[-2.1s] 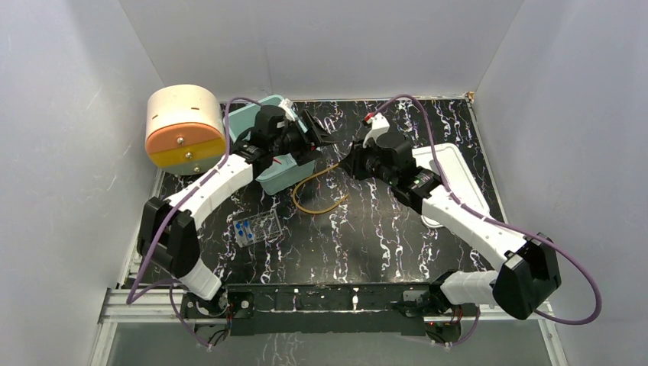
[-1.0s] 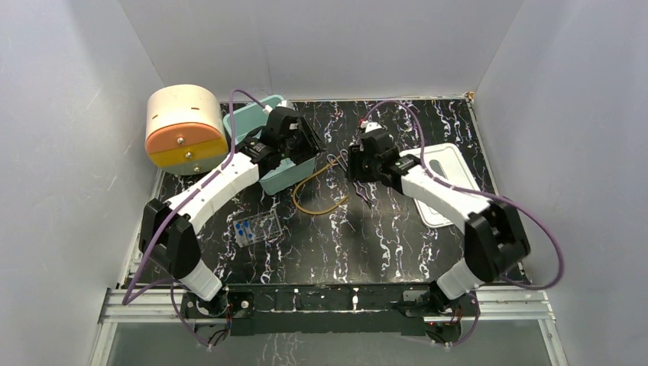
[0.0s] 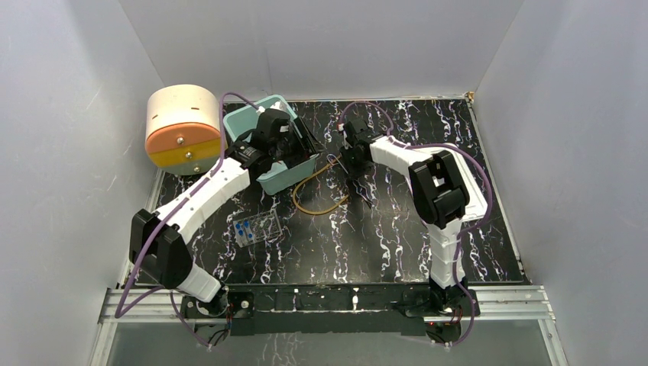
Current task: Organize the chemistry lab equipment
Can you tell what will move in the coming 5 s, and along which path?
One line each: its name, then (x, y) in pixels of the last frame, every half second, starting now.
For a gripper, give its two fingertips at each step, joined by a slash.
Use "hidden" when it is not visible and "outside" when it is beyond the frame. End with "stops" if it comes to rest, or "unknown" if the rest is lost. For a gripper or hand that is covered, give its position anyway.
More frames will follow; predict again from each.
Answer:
metal crucible tongs: (350, 180) (350, 168) (348, 152) (340, 145) (333, 155) (329, 156) (304, 138) (284, 126) (282, 137) (281, 143) (280, 145)
robot's left gripper: (309, 157)/(323, 149) (307, 157)/(322, 148) (309, 155)/(327, 143) (323, 156)/(339, 143) (329, 143)/(335, 139) (332, 145)/(333, 144) (297, 122)/(298, 121) (277, 107)/(278, 107) (276, 121)/(277, 120) (277, 129)/(279, 128) (274, 119)/(282, 114)
robot's right gripper: (351, 178)/(355, 177) (355, 176)/(355, 176) (355, 163)/(355, 163) (340, 154)/(340, 154) (334, 155)/(334, 155) (329, 153)/(334, 153) (329, 141)/(341, 140) (338, 152)/(350, 153) (339, 156)/(352, 156) (339, 157)/(352, 158) (338, 161)/(351, 162)

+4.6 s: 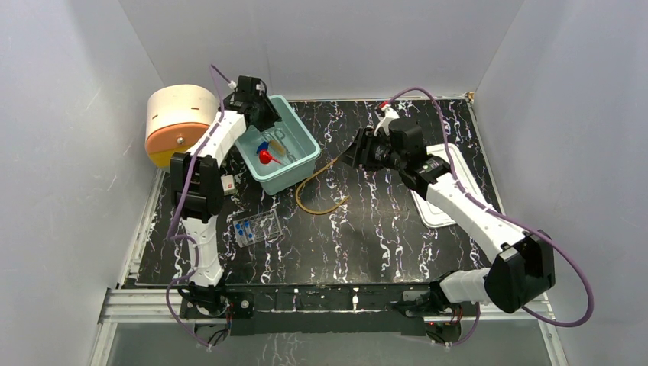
amber rubber tubing: (317, 189) (317, 189) (317, 190) (317, 190) (328, 202) (339, 212) (339, 210) (339, 210) (335, 188) (322, 159) (294, 136)
robot's left gripper: (274, 125)/(281, 120) (265, 110)/(278, 101) (244, 137)/(259, 122) (242, 135)/(257, 121) (242, 135)/(257, 120) (243, 135)/(258, 121) (243, 135)/(258, 120) (242, 135)/(258, 120) (242, 135)/(258, 120) (240, 142)/(256, 126) (233, 153)/(249, 136)
robot's right gripper: (339, 158)/(351, 159) (326, 191)/(338, 187) (315, 214)/(325, 206) (309, 218)/(312, 214) (330, 225)/(330, 225) (342, 236)/(348, 230) (323, 223)/(331, 217) (326, 219)/(326, 219) (328, 196)/(328, 196) (308, 141)/(308, 141) (277, 115)/(277, 115)

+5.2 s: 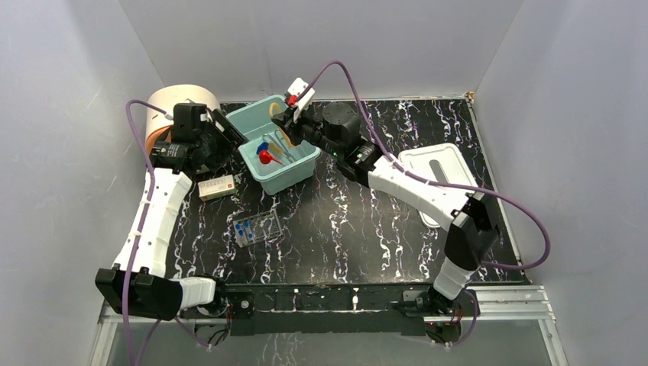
amber rubber tubing: (283, 126) (284, 129) (276, 141) (270, 148) stops
white plastic lid: (443, 184) (443, 184) (443, 184) (443, 184) (443, 184) (443, 184) (443, 184) (442, 184) (429, 181) (415, 178) (399, 173)
robot's left gripper: (229, 157)/(245, 140) (226, 159)/(244, 141) (226, 159)/(244, 141) (225, 158)/(243, 141) (231, 148)/(251, 134) (226, 150)/(248, 135) (227, 149)/(249, 135) (228, 149)/(249, 135) (242, 147)/(262, 134) (289, 152)/(306, 141) (340, 165)/(357, 155)
robot's right gripper: (273, 117)/(273, 117) (271, 118)/(271, 118) (268, 131)/(270, 129) (273, 127)/(280, 123) (347, 137)/(366, 132) (407, 179)/(426, 182) (411, 193)/(427, 197) (412, 199)/(421, 200) (407, 197)/(408, 197) (391, 181)/(392, 181) (378, 176)/(379, 176)

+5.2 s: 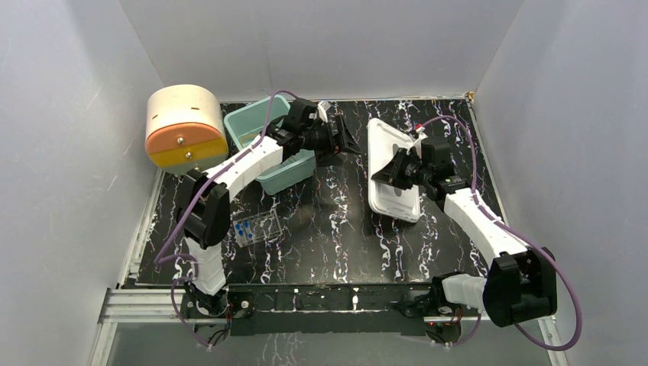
white plastic lid: (394, 171) (378, 170) (351, 140) (317, 108) (285, 96) (270, 103) (273, 113) (277, 125) (276, 140) (271, 148) (276, 145)
robot's left gripper: (343, 163)/(362, 153) (357, 163)/(372, 154) (362, 162)/(366, 160) (340, 133)/(343, 131) (287, 87)/(289, 84) (261, 96)/(263, 92) (251, 102)/(252, 98) (253, 109)/(254, 106) (244, 146)/(253, 126) (215, 151)/(233, 130) (224, 169)/(240, 148)
robot's right gripper: (375, 177)/(376, 177) (366, 179)/(366, 179) (359, 177)/(364, 179) (363, 155)/(377, 156) (365, 120)/(380, 125) (345, 117)/(357, 127) (324, 114)/(332, 124) (322, 125)/(325, 131) (325, 127)/(327, 131) (315, 129)/(316, 132) (318, 122)/(319, 124)

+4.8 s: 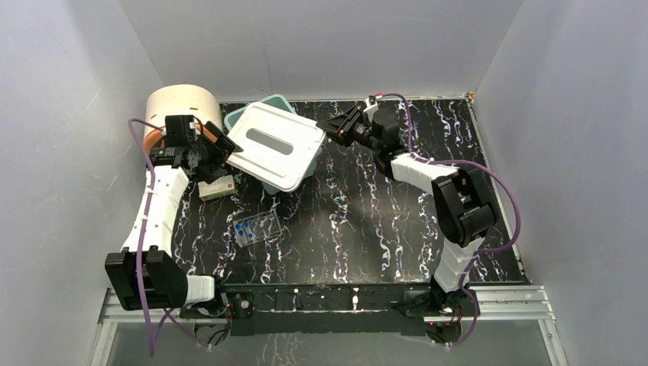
robot's left gripper: (225, 171)/(241, 150) (233, 168)/(246, 148) (235, 156)/(244, 142) (236, 151)/(244, 141) (231, 153)/(243, 140) (237, 151)/(243, 145) (233, 142)/(240, 135) (227, 137)/(239, 125) (231, 149)/(246, 135) (242, 159)/(251, 151) (242, 162)/(250, 156)
robot's right gripper: (319, 123)/(319, 126) (325, 120)/(325, 123) (327, 120)/(327, 123) (328, 131)/(334, 143) (324, 141)/(337, 148) (324, 149)/(332, 152) (320, 150)/(328, 153) (315, 146)/(328, 150) (322, 145)/(337, 146) (317, 145)/(330, 147) (312, 147)/(322, 150)

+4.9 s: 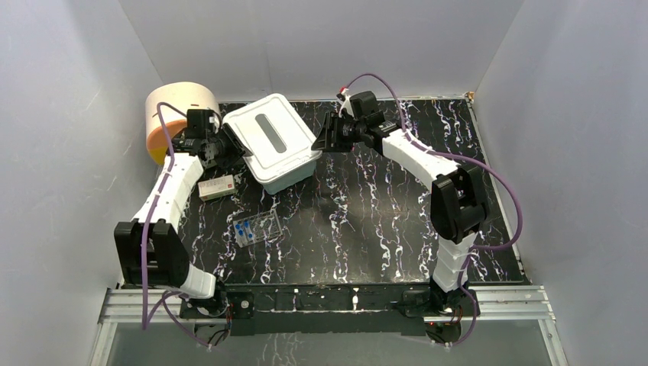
white plastic lid: (272, 136) (272, 136) (272, 135) (272, 135) (272, 135) (271, 135) (271, 134) (282, 135) (290, 136) stops
teal plastic bin: (273, 145) (273, 145) (273, 145) (273, 145) (273, 144) (272, 143) (272, 142) (283, 143) (290, 145) stops
robot's left gripper: (243, 161)/(251, 154) (241, 161)/(250, 154) (234, 153)/(243, 148) (236, 157)/(241, 154) (233, 156)/(240, 152) (234, 156)/(240, 153) (236, 155)/(241, 152) (247, 156)/(253, 153) (239, 131)/(250, 125) (250, 133)/(255, 130) (248, 133)/(253, 131)
robot's right gripper: (312, 148)/(323, 149) (315, 148)/(324, 149) (317, 149)/(327, 149) (316, 149)/(326, 149) (311, 147)/(322, 147) (310, 145)/(319, 145) (313, 145)/(323, 144) (324, 150)/(335, 149) (315, 135)/(329, 133) (315, 126)/(321, 125) (315, 122)/(321, 121)

